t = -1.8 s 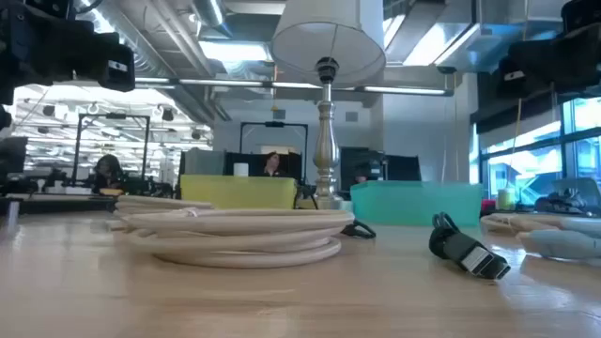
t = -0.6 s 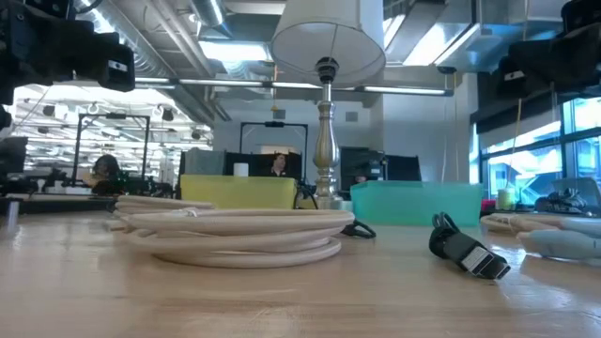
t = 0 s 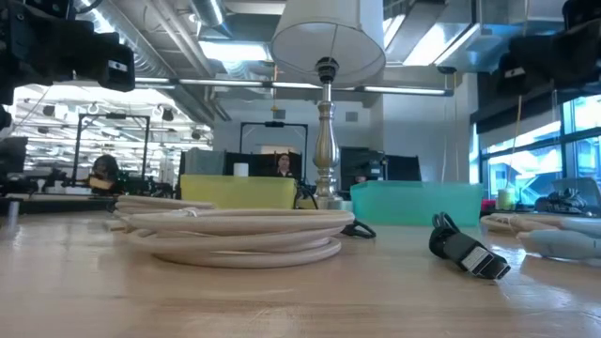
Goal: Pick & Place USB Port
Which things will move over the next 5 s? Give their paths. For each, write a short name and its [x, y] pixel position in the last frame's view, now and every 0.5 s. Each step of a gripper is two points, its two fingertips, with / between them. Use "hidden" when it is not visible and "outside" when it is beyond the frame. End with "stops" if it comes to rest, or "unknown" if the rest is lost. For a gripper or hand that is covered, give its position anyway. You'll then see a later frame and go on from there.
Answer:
robot's left gripper: [115, 39]/[92, 30] [115, 39]/[92, 30] [143, 33]/[128, 23] [143, 4]/outside [140, 19]/[139, 6] outside [136, 77]/[141, 76] [154, 160]/[160, 160] [148, 191]/[162, 190] [150, 180]/[165, 178] [128, 180]/[142, 181]
robot's right gripper: [514, 42]/[512, 43] [497, 46]/[495, 48] [468, 57]/[468, 59] [466, 64]/[466, 66] [485, 11]/[484, 12] outside outside outside stops

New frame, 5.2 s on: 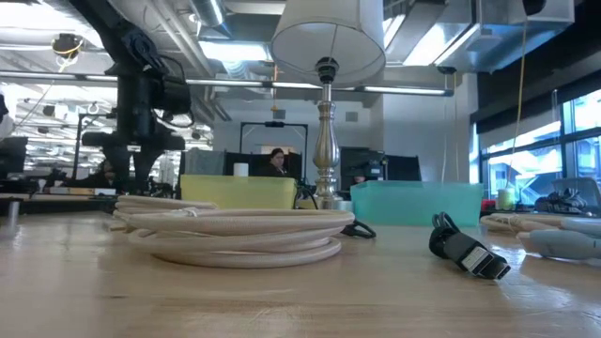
black bundled USB cable: [135, 204] [135, 204] [134, 183] [124, 38] hidden [228, 8] [262, 11] [269, 7] [278, 7] [288, 8] [399, 27]
robot's left gripper: [127, 187]/[141, 188] [126, 206]/[139, 209] [140, 182]/[142, 182] [177, 14]/[177, 11] outside outside outside outside outside outside [277, 2]/outside

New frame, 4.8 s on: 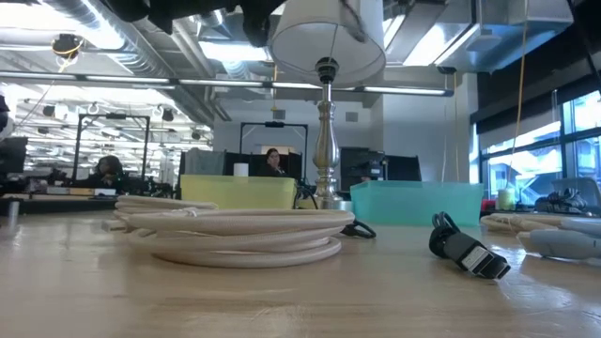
black bundled USB cable: [350, 16] [471, 44] [466, 92] [442, 123] [419, 154] [400, 178] hidden hidden hidden hidden hidden
robot's left gripper: outside [242, 39]/[240, 13] [228, 43]/[229, 23] [226, 45]/[229, 25] [225, 43]/[228, 23] [225, 43]/[228, 23] [221, 50]/[224, 30] [211, 65]/[215, 44] [203, 75]/[208, 55] [179, 73]/[182, 43] [189, 86]/[196, 68]
robot's right gripper: outside [450, 19]/[450, 20] [450, 86]/[451, 86] [418, 123]/[419, 123] [408, 166]/[409, 166] [406, 178]/[410, 179] [409, 160]/[417, 164] [475, 81]/[478, 91] outside outside [472, 11]/[472, 36]

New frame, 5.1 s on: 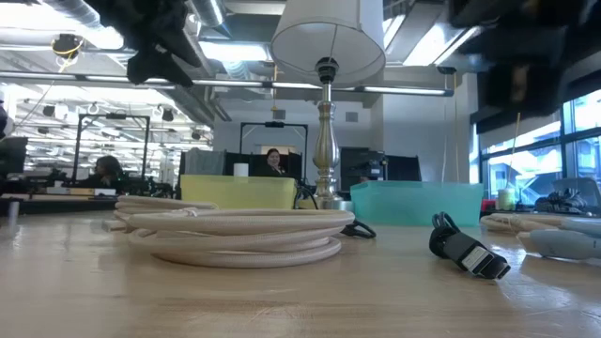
black looped USB cable: [332, 219] [332, 219] [332, 219] [332, 219] [326, 220] [326, 221] [331, 219] [366, 150] [428, 112] [487, 117] hidden
robot's right gripper: [452, 33]/[453, 56] [345, 119]/[348, 129] [309, 174]/[319, 186] [326, 193]/[336, 198] [320, 222]/[331, 225] [312, 222]/[325, 228] [321, 224]/[322, 224] [331, 197]/[332, 197] [438, 80]/[439, 80] [450, 126]/[451, 126] [427, 162]/[428, 162]

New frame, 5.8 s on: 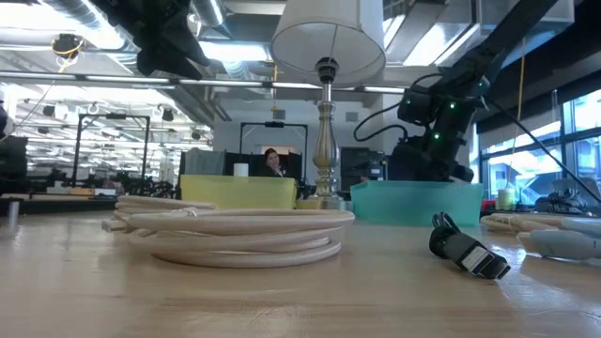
black USB cable with silver plugs: [465, 247] [465, 247] [465, 247] [465, 247] [465, 247] [465, 247] [465, 247] [465, 247] [465, 247] [486, 248] [511, 127]
robot's left gripper: [201, 78]/[207, 65] [201, 78]/[207, 65] [201, 78]/[207, 65] [200, 79]/[207, 68] [199, 80]/[207, 69] [201, 78]/[207, 66] [195, 83]/[196, 70] [189, 87]/[189, 74] stops
robot's right gripper: [415, 205]/[416, 205] [409, 202]/[420, 205] [449, 163]/[458, 162] [536, 54]/[542, 69] [572, 16]/[566, 47] [489, 1]/[495, 45] [365, 160]/[387, 172] [398, 147]/[425, 162] [403, 186]/[443, 194] [445, 274]/[486, 275] [461, 131]/[468, 132]

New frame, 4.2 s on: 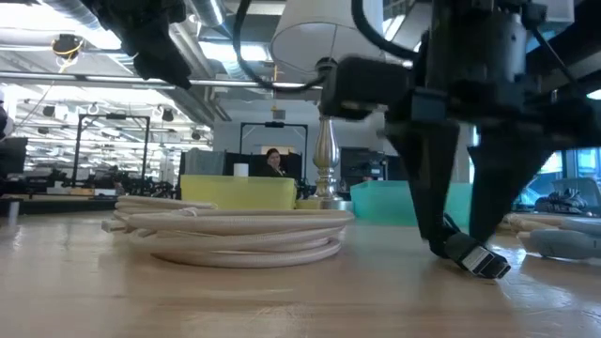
black USB cable with silver plugs: [465, 247] [500, 249] [518, 46] [508, 99] [459, 129] hidden hidden hidden hidden hidden hidden
robot's left gripper: [189, 87]/[188, 75] [189, 87]/[188, 75] [185, 90]/[184, 79] [181, 89]/[180, 75] [188, 84]/[187, 70] [187, 85]/[187, 70] [187, 85]/[187, 70] [185, 86]/[186, 71] [182, 88]/[183, 74] [179, 91]/[179, 77] [169, 96]/[167, 81]
robot's right gripper: [429, 237]/[473, 242] [461, 267]/[470, 267] [483, 66]/[489, 67] [500, 110]/[504, 109] [445, 134]/[448, 135] [429, 156]/[432, 156] [420, 192]/[422, 193] [421, 213]/[424, 213] [410, 209]/[429, 210] [440, 161]/[459, 158] [470, 64]/[485, 84]

